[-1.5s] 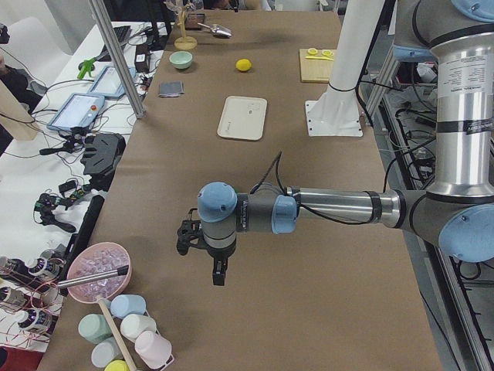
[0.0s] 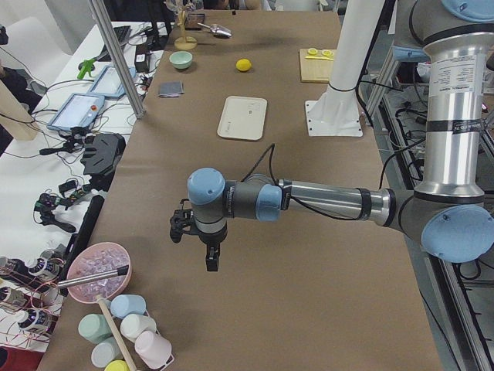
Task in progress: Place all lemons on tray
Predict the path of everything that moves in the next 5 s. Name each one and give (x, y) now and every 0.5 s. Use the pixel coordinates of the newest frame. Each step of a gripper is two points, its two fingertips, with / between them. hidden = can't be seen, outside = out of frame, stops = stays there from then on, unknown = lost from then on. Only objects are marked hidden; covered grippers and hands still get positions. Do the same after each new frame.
green lime: hidden hidden (230, 194) (230, 194) (230, 194) (230, 194) (231, 191) (232, 187) (236, 164) (241, 130) (244, 121)
left gripper: (211, 271)/(213, 265) (213, 242)/(212, 237) (214, 213)/(212, 208) (216, 200)/(213, 195) (218, 200)/(215, 194) (220, 200)/(218, 193) (223, 198)/(223, 190) (226, 194)/(227, 186) (231, 171)/(233, 163) (236, 136)/(238, 128) (239, 127)/(240, 119)
right gripper: (234, 15)/(234, 12) (232, 25)/(232, 23) (230, 36)/(230, 33) (231, 46)/(230, 43) (233, 55)/(232, 51) (235, 63)/(234, 60) (238, 67)/(237, 62) (241, 69)/(240, 64) (240, 69)/(239, 64) (238, 69)/(237, 63) (239, 74)/(238, 69)

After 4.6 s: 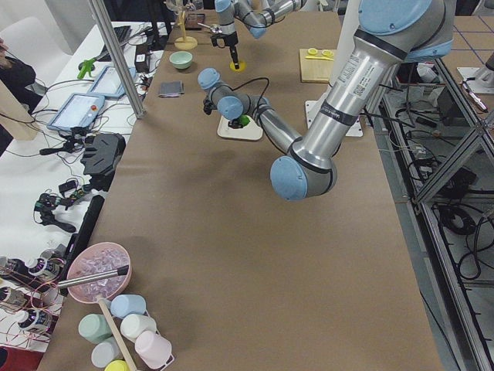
yellow lemon: (238, 66) (240, 74) (242, 84) (244, 94) (244, 97) stops
left gripper: (238, 127)/(239, 119) (239, 127)/(241, 119) (236, 127)/(238, 119) (233, 127)/(235, 120) (224, 133)/(226, 126) (213, 140)/(213, 133) (201, 147)/(201, 141) (183, 181)/(185, 174) (191, 229)/(194, 222) (211, 279)/(213, 272) (214, 291)/(216, 285)
right gripper: (237, 69)/(236, 63) (240, 77)/(239, 71) (242, 86)/(240, 81) (243, 96)/(242, 90) (242, 95)/(239, 90) (239, 93)/(235, 88) (236, 90)/(231, 86) (230, 66)/(226, 62) (230, 49)/(226, 45) (232, 35)/(229, 32) (232, 25)/(231, 22)

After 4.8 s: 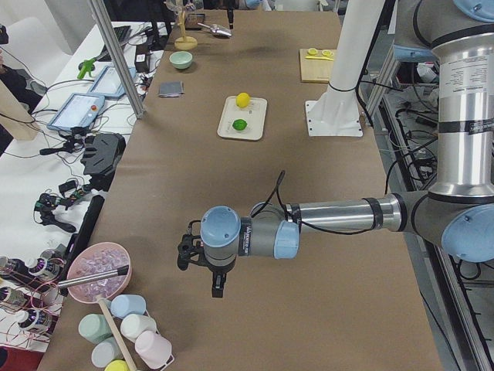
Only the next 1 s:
left gripper: (217, 297)/(218, 291) (211, 285)/(212, 279) (204, 273)/(206, 267)
right gripper: (232, 29)/(231, 26) (232, 21)/(231, 18) (233, 14)/(232, 11)

